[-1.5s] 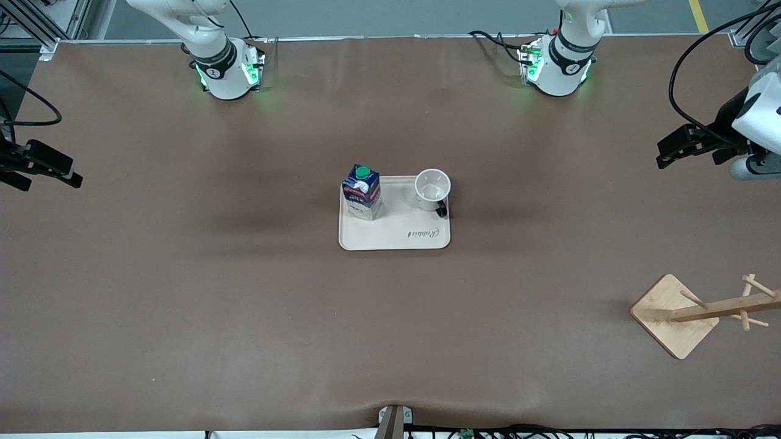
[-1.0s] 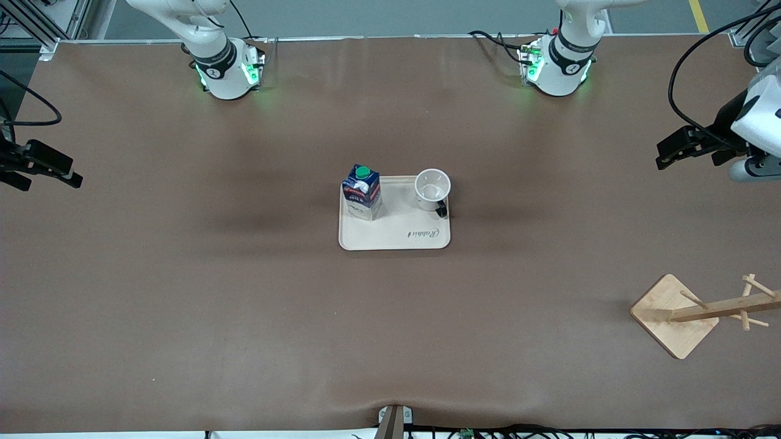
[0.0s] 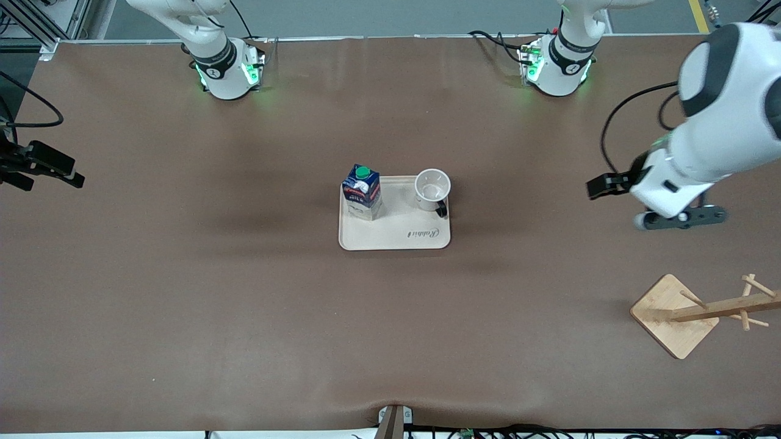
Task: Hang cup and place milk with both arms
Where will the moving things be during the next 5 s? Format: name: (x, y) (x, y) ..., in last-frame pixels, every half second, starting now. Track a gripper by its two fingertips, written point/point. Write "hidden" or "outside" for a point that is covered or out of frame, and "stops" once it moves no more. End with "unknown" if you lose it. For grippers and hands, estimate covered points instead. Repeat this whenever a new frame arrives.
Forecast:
white smiley mug: (432, 190) (432, 190) (432, 190) (432, 190) (432, 190) (430, 191) (428, 197) (462, 212) (550, 226) (616, 237) (660, 244)
robot's left gripper: (592, 195)/(636, 190) (523, 200)/(562, 194) (481, 197)/(517, 190) (441, 189)/(474, 182) (434, 185)/(461, 179) (437, 185)/(446, 183) (438, 191)/(440, 191) (477, 206)/(479, 205) (565, 223)/(568, 223) (650, 230)/(653, 230) (706, 236)/(710, 236)
robot's right gripper: (31, 186)/(79, 183) (37, 188)/(84, 185) (49, 193)/(94, 190) (53, 190)/(97, 188) (59, 193)/(102, 191) (78, 187)/(119, 190) (105, 183)/(147, 185) (168, 174)/(207, 180) (280, 152)/(316, 166) (335, 156)/(364, 174) (345, 164)/(373, 182)

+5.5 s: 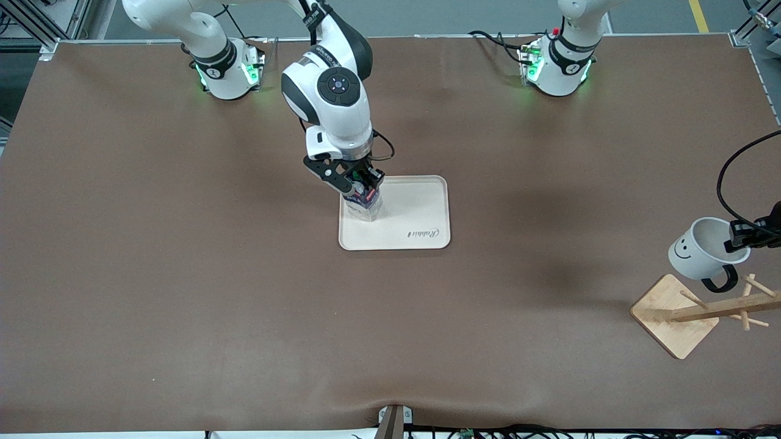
white smiley mug: (708, 251) (721, 252) (734, 254) (736, 287) (732, 307) (726, 297) (726, 296) (727, 294) (728, 291) (727, 292) (731, 286)
blue and white milk carton: (362, 193) (329, 198) (228, 205) (165, 210) (163, 208) (166, 201) (171, 198) stops
robot's left gripper: (727, 248)/(730, 248) (742, 247)/(746, 248) (758, 249)/(762, 250) (755, 255)/(765, 256) (738, 249)/outside (691, 210)/(740, 213) (679, 201)/(728, 204) (687, 191)/(737, 192) (672, 178)/(724, 179) (663, 167)/(714, 167) (650, 159)/(701, 159)
robot's right gripper: (349, 174)/(369, 188) (330, 175)/(348, 191) (207, 190)/(229, 200) (132, 200)/(152, 207) (133, 195)/(151, 201) (139, 188)/(156, 195) (134, 186)/(158, 195) (130, 185)/(160, 195) (83, 177)/(121, 184) (38, 179)/(82, 187) (29, 178)/(74, 180)

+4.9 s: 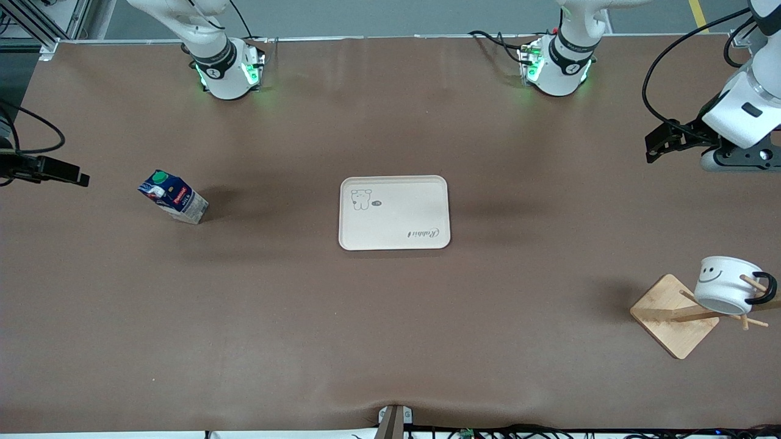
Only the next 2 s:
robot's left gripper: (650, 159)/(700, 160) (654, 159)/(705, 157) (655, 144)/(707, 143) (653, 146)/(704, 145) (654, 155)/(705, 154)
robot's right gripper: (40, 178)/(84, 181) (22, 155)/(69, 155) outside/(42, 142) outside/(36, 139) outside/(37, 138)

